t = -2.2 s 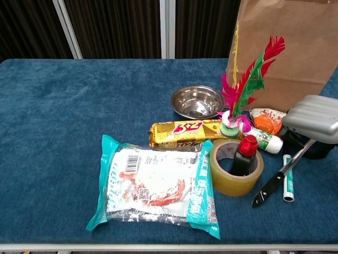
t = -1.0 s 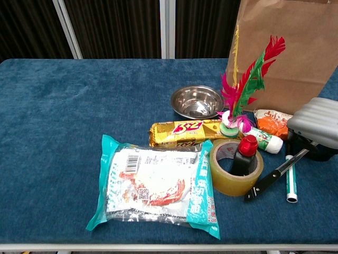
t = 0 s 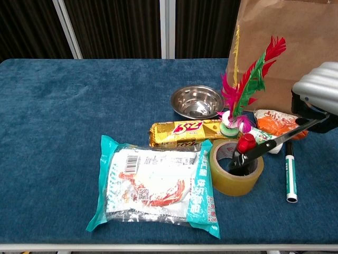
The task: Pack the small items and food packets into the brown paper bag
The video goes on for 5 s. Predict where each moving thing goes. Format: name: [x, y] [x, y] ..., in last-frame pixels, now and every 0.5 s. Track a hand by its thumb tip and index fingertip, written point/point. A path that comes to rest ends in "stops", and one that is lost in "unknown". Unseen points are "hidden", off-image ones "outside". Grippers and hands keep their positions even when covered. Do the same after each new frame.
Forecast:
black-handled knife: [277, 142] [259, 70] [255, 65] [240, 40] [176, 6] hidden hidden hidden hidden hidden hidden
colourful feather shuttlecock: [244, 90] [239, 86] [237, 85] [243, 87] stops
black bottle with red cap: [242, 158] [232, 153] [238, 160] stops
right robot hand: [297, 122]/[324, 117] [284, 48]/[318, 38] [280, 32]/[313, 22] outside outside outside outside outside outside outside outside

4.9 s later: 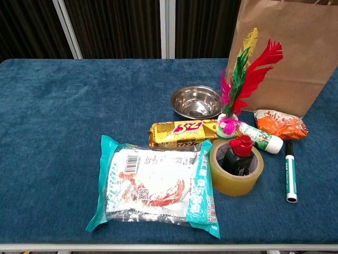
right robot hand: outside outside outside outside outside outside [314, 123]/[280, 72] [305, 135]/[279, 89] [293, 143]/[273, 102] [284, 144]/[266, 108] [284, 142]/[265, 115]

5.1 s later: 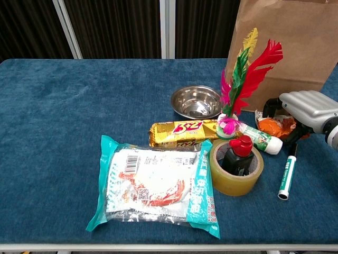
orange snack packet: [281, 125] [286, 115] [281, 38] hidden hidden hidden hidden hidden hidden hidden hidden
right robot hand: [284, 142]/[265, 116] [277, 121]/[275, 105] [270, 49]/[268, 19] outside outside outside outside outside outside outside [287, 121]/[284, 96]

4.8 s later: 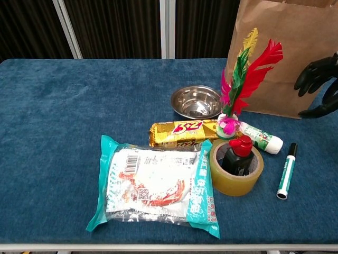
green and white glue stick: [260, 138] [260, 138] [259, 137] [259, 137] [259, 138] [260, 133] [266, 117] [276, 47] hidden hidden hidden
right robot hand: [299, 114]/[296, 88] [267, 132]/[266, 108] [258, 138]/[255, 115] [252, 143]/[246, 121] [251, 142]/[243, 123] [250, 138]/[245, 118] [250, 120]/[252, 102] [264, 50]/[263, 23] outside outside outside

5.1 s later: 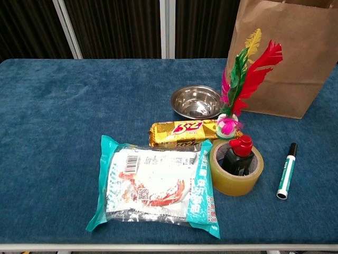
green marker with black cap: [288, 171] [288, 171] [288, 171] [288, 171] [288, 171] [288, 171] [288, 171] [288, 171] [289, 171] [290, 169] [291, 165]
right robot hand: outside outside outside outside outside [329, 154]/[299, 130] [313, 173]/[285, 155] [303, 184]/[280, 169] [296, 182]/[284, 171] [292, 176]/[289, 169] [289, 171]/[293, 167]

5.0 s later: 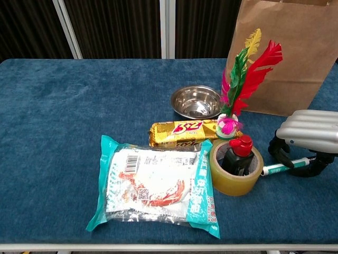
green marker with black cap: [291, 165] [293, 153] [287, 95] hidden hidden hidden hidden hidden hidden hidden hidden
right robot hand: [289, 171]/[293, 167] [291, 160]/[296, 155] [283, 102]/[290, 96] outside outside outside outside outside outside outside [292, 117]/[265, 78]

